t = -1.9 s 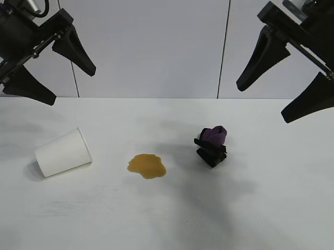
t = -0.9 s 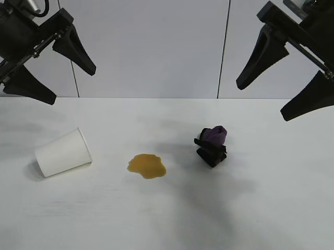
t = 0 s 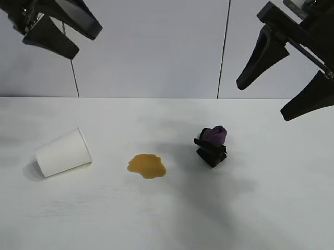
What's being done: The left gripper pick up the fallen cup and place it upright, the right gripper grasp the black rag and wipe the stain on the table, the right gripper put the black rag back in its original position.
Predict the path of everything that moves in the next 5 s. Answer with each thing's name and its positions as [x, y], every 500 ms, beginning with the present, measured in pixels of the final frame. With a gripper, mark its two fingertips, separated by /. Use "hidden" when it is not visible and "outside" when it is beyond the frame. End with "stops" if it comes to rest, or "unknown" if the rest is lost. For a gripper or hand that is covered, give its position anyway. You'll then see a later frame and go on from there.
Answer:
white paper cup: [64, 154] [64, 154] [64, 154] [64, 154] [64, 154] [64, 154] [64, 154] [62, 154] [59, 155] [80, 112] [72, 103]
left gripper: [97, 35]/[75, 55] [73, 65]/[57, 63] [70, 112]/[61, 105] [72, 139]/[67, 129] [78, 150]/[71, 135] [83, 161]/[75, 143] [85, 163]/[76, 146] [84, 162]/[75, 145] [81, 161]/[72, 145] [84, 111]/[67, 100] [74, 102]/[55, 92]

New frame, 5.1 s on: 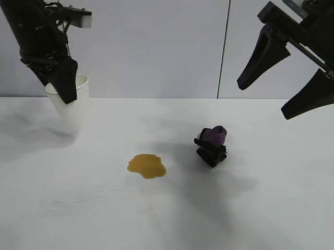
white paper cup: [69, 102] [41, 123] [38, 130] [34, 135] stops
left gripper: [72, 102]/[53, 91] [44, 123]/[23, 113] [42, 131]/[20, 121] [43, 133]/[13, 118] [35, 112]/[5, 98] [33, 26]/[3, 14] outside outside outside outside outside
right gripper: [240, 87]/[284, 116] [240, 85]/[284, 113] [240, 84]/[283, 112] [240, 84]/[283, 112] [240, 82]/[283, 111] [239, 80]/[282, 108] [239, 79]/[282, 108] [239, 79]/[282, 108] [240, 81]/[284, 109] [242, 83]/[285, 110] [245, 86]/[288, 111]

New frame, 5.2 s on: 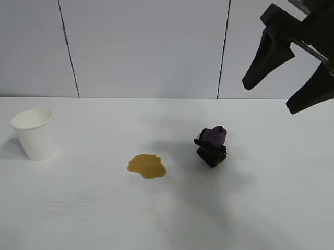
black and purple rag: [212, 146] [212, 146] [212, 146] [212, 146] [212, 146] [209, 144] [206, 140] [168, 143] [134, 153] [138, 168] [147, 167]
right gripper: [246, 87]/[290, 111] [246, 96]/[290, 113] [220, 124]/[257, 136] [200, 135]/[233, 144] [206, 141]/[236, 151] [209, 143]/[229, 149] [208, 138]/[215, 141] [170, 142]/[175, 144] [137, 152]/[141, 154] [141, 167]/[146, 168] [149, 166]/[154, 167]

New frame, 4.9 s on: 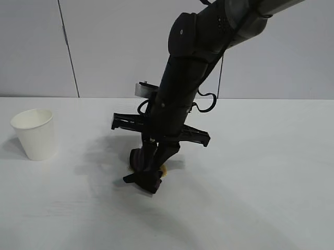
black and purple rag: [144, 171] [153, 155] [132, 167] [128, 173] [172, 156] [151, 153] [127, 156] [132, 160] [133, 160] [134, 160] [138, 155]
right gripper: [147, 170]/[152, 172] [154, 153]/[160, 154] [135, 165]/[140, 167] [130, 172]/[136, 174] [173, 155]/[178, 156] [152, 153]/[157, 154] [127, 156]/[133, 158] [133, 159]/[138, 160] [135, 158]/[140, 160] [137, 158]/[143, 159] [140, 153]/[146, 154]

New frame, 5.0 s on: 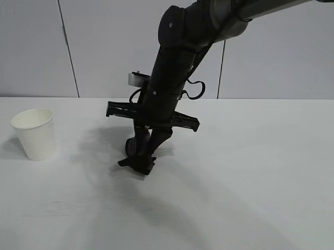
right gripper: [140, 153]/[146, 154] [129, 125]/[168, 129] [149, 15]/[195, 20] outside outside outside outside outside outside outside outside

